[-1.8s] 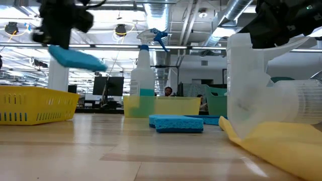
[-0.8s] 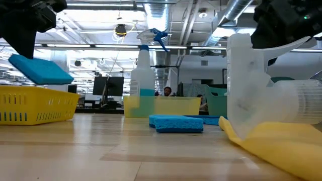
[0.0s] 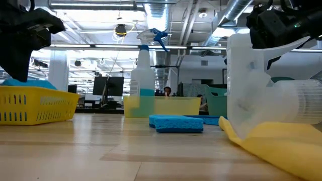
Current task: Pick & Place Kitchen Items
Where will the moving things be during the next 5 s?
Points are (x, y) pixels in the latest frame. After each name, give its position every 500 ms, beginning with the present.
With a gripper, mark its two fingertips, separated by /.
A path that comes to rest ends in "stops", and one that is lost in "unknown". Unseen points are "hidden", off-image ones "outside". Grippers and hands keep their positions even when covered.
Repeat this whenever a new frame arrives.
robot's left gripper: (26, 80)/(26, 80) (24, 79)/(24, 79) (19, 82)/(28, 79) (35, 74)/(49, 66) (64, 47)/(70, 33) outside (103, 0)/outside (126, 13)/(122, 7) (152, 43)/(149, 43) (173, 60)/(173, 63) (179, 90)/(175, 98)

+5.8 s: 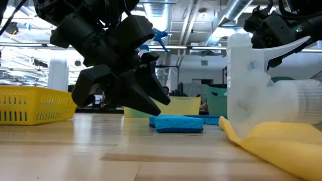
blue sponge: (176, 124) (178, 124) (187, 124) (186, 122) (180, 105) (178, 62) (175, 36) (178, 31) (179, 28) (176, 47) (181, 42)
robot's left gripper: (169, 103)/(160, 112) (166, 107)/(159, 114) (170, 123)/(164, 131) (166, 125)/(166, 125) (166, 104)/(165, 104) (162, 65)/(162, 65) (159, 42)/(159, 42) (169, 28)/(169, 28) (165, 34)/(165, 34) (161, 51)/(161, 51) (168, 48)/(168, 48)
robot's right gripper: (225, 69)/(225, 76) (225, 69)/(225, 75) (225, 67)/(224, 74) (225, 67)/(225, 74) (220, 40)/(217, 56) (223, 36)/(215, 49) (222, 20)/(214, 20) (202, 29)/(196, 26) (191, 38)/(185, 31) (199, 29)/(192, 23) (203, 27)/(197, 22)

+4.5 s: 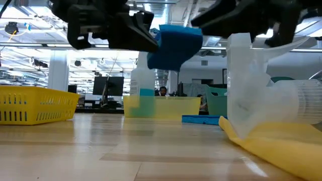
blue sponge: (176, 47) (181, 42) (185, 32) (187, 25) (187, 22) (189, 28) (184, 39) (176, 52) (168, 62) (167, 60) (165, 59)
robot's left gripper: (161, 51)/(161, 51) (168, 48)/(168, 48) (173, 42)/(173, 42) (175, 28)/(175, 28) (175, 28)/(175, 28) (166, 46)/(165, 45) (158, 43)/(162, 32) (157, 54)/(163, 42) (154, 72)/(162, 62) (157, 70)/(163, 60) (160, 65)/(160, 65)
robot's right gripper: (199, 29)/(192, 23) (203, 27)/(197, 22) (203, 22)/(197, 16) (203, 22)/(197, 17) (199, 16)/(198, 16) (200, 23)/(200, 23) (202, 36)/(202, 36) (190, 57)/(190, 57) (175, 58)/(175, 57) (172, 55)/(172, 55) (172, 55)/(172, 55)

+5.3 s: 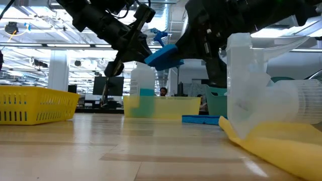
blue sponge: (164, 58) (150, 58) (126, 59) (88, 63) (49, 66) (32, 70) (27, 74) (24, 77) (22, 80) (21, 82) (19, 84)
robot's left gripper: (158, 67)/(158, 67) (148, 73)/(148, 73) (112, 63)/(112, 63) (76, 62)/(76, 62) (43, 65)/(43, 65) (28, 68)/(28, 68) (25, 73)/(25, 73) (26, 76)/(26, 76) (27, 76)/(27, 76) (26, 76)/(29, 76) (24, 76)/(31, 76)
robot's right gripper: (172, 56)/(171, 52) (174, 62)/(174, 51) (187, 54)/(189, 42) (188, 58)/(190, 47) (188, 59)/(189, 47) (187, 62)/(188, 51) (187, 69)/(188, 59) stops

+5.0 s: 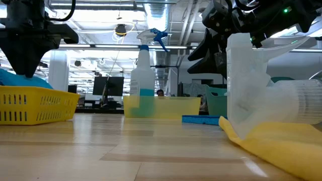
robot's left gripper: (24, 76)/(31, 76) (24, 76)/(35, 76) (25, 76)/(41, 75) (26, 76)/(44, 75) (31, 76)/(49, 73) (34, 72)/(52, 68) (48, 73)/(64, 69) (74, 84)/(87, 81) (76, 92)/(88, 90) stops

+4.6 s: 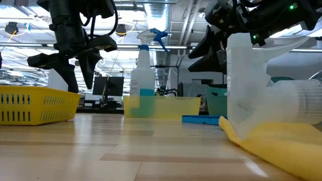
robot's left gripper: (79, 92)/(91, 89) (77, 96)/(88, 93) (79, 93)/(90, 90) (100, 54)/(106, 47) (112, 13)/(113, 4) (107, 13)/(105, 3) (107, 2)/outside stops
robot's right gripper: (189, 68)/(189, 58) (189, 69)/(189, 58) (189, 69)/(189, 58) (196, 38)/(199, 33) (218, 27)/(222, 30) (229, 22)/(230, 31) (242, 22)/(239, 34) (252, 50)/(247, 64) (286, 77)/(273, 95) (291, 5)/(266, 45) (297, 8)/(267, 45)

